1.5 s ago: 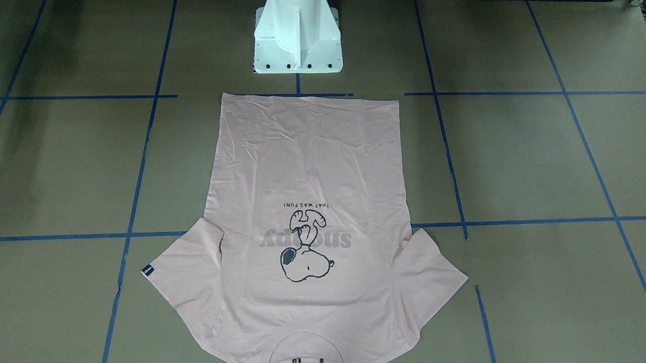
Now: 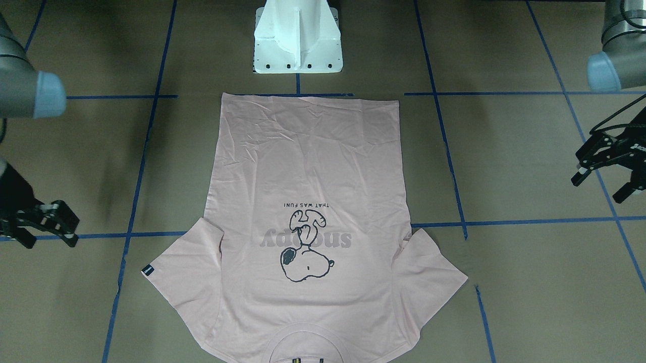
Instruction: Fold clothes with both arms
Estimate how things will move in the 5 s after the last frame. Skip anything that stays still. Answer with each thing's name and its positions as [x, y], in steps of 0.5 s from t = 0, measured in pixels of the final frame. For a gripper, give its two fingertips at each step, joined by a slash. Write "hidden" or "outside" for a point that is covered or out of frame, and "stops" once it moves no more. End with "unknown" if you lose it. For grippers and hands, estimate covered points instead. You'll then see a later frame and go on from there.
robot's left gripper: [615, 201]/[574, 184] [587, 203]/[548, 186] [588, 204]/[546, 187] [587, 205]/[545, 188] [587, 205]/[545, 188] [587, 205]/[545, 188] [587, 205]/[545, 188] [587, 204]/[545, 188] [587, 205]/[545, 188] [564, 218]/[523, 202] [523, 243]/[497, 236]
robot's right gripper: [77, 243]/[34, 245] [145, 259]/[115, 258] [153, 267]/[132, 266] [153, 275]/[134, 273] [153, 274]/[137, 273] [149, 274]/[148, 274] [173, 275]/[172, 275] [223, 271]/[222, 271] [241, 276]/[228, 272] [244, 265]/[202, 259] [136, 214]/[88, 216]

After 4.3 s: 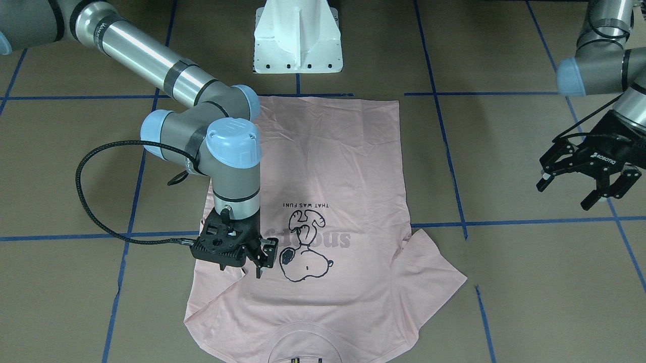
robot's left gripper: [582, 208]/[539, 191] [542, 229]/[503, 215] [508, 260]/[484, 256] [482, 276]/[460, 274] [471, 279]/[454, 277] [471, 280]/[454, 279] [471, 282]/[456, 281] [460, 283]/[460, 283] [444, 275]/[443, 275] [405, 267]/[404, 267] [379, 272]/[379, 272]
robot's right gripper: [257, 275]/[226, 268] [187, 240]/[141, 238] [108, 196]/[60, 200] [98, 188]/[51, 193] stops

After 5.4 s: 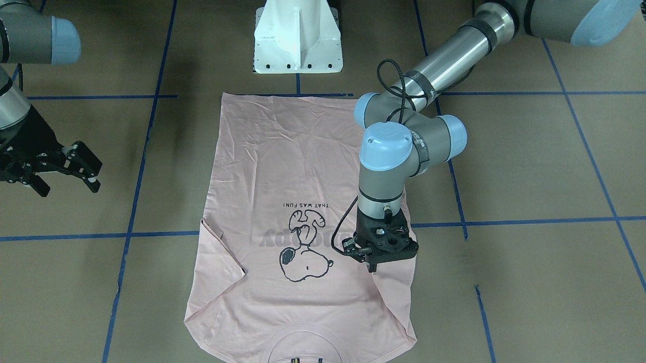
robot's left gripper: [372, 270]/[371, 270] [374, 263]/[352, 265] [388, 227]/[349, 226] [390, 168]/[353, 160] [408, 123]/[375, 116] [409, 111]/[384, 109] [404, 106]/[385, 105] [398, 104]/[385, 103] [399, 104]/[385, 103] [399, 105]/[386, 104] [394, 105]/[389, 105]
robot's right gripper: [97, 190]/[50, 194] [99, 189]/[52, 193] [139, 170]/[96, 174] [215, 128]/[180, 130] [242, 98]/[214, 98] [245, 89]/[221, 88] stops

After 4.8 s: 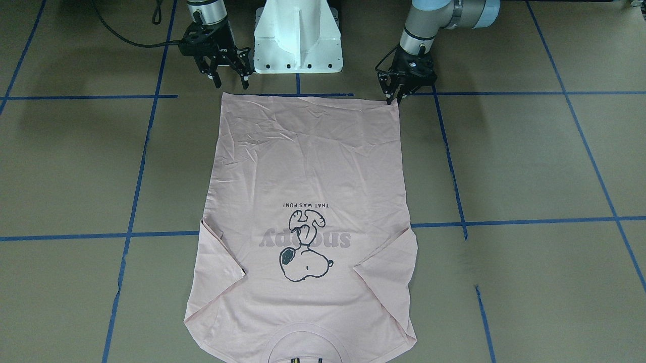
pink Snoopy T-shirt: [305, 234] [305, 234] [305, 234] [305, 234] [305, 234] [305, 230] [304, 216] [304, 202] [303, 175] [300, 134] [302, 165]
robot's left gripper: [397, 105]/[386, 104] [392, 105]/[391, 105] [390, 104]/[390, 104] [390, 103]/[389, 103] [389, 103]/[389, 103] [389, 103]/[389, 103] [389, 103]/[389, 103] [386, 88]/[386, 88] [385, 13]/[384, 13] [390, 2]/[389, 2] [402, 69]/[402, 69]
robot's right gripper: [246, 89]/[221, 88] [245, 90]/[221, 89] [239, 97]/[221, 95] [236, 99]/[218, 97] [234, 99]/[221, 97] [232, 99]/[220, 98] [226, 98]/[226, 98] [221, 89]/[220, 89] [193, 25]/[193, 25] [183, 9]/[183, 9] [194, 78]/[194, 78]

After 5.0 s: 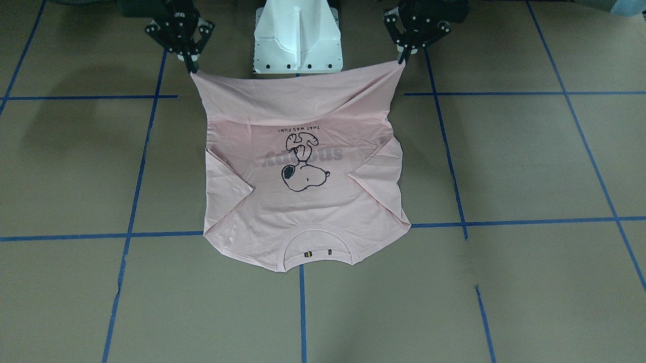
pink Snoopy T-shirt: [302, 162] [303, 190] [304, 195] [306, 197] [307, 199] [307, 199] [307, 199] [307, 199] [307, 199] [315, 202] [326, 207]
robot's left gripper: [401, 63]/[400, 63] [411, 133]/[410, 133] [418, 199]/[417, 199] [420, 231]/[420, 231] [423, 229]/[414, 229] [440, 192]/[403, 185] [410, 147]/[387, 145] [400, 140]/[378, 138] [396, 139]/[379, 138] [390, 139]/[390, 139] [408, 149]/[408, 149]
robot's right gripper: [195, 70]/[194, 70] [190, 150]/[189, 150] [204, 215]/[204, 215] [206, 240]/[205, 240] [208, 244]/[196, 243] [210, 237]/[169, 237] [207, 229]/[163, 231] stops

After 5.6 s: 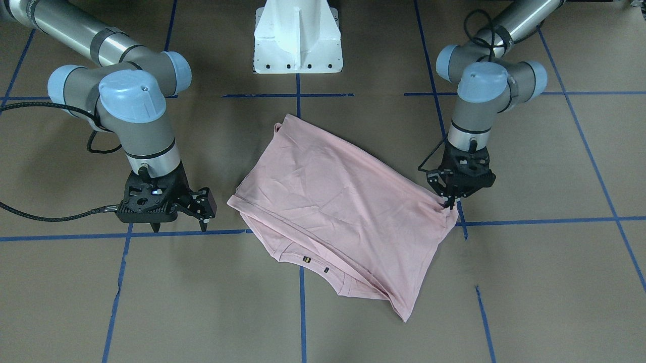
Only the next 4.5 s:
pink Snoopy T-shirt: [340, 213] [370, 240] [383, 251] [387, 253] [388, 253] [388, 253] [388, 253] [388, 253] [370, 247] [350, 241]
robot's left gripper: [448, 208]/[448, 208] [482, 273]/[481, 273] [503, 294]/[495, 293] [522, 287]/[482, 278] [524, 285]/[481, 275] stops
robot's right gripper: [204, 229]/[161, 230] [204, 229]/[161, 230] [216, 226]/[174, 225] [276, 228]/[242, 224] [315, 237]/[290, 233] [314, 230]/[296, 227] [307, 228]/[290, 226] [303, 227]/[291, 226] [297, 225]/[296, 225] [265, 210]/[264, 210]

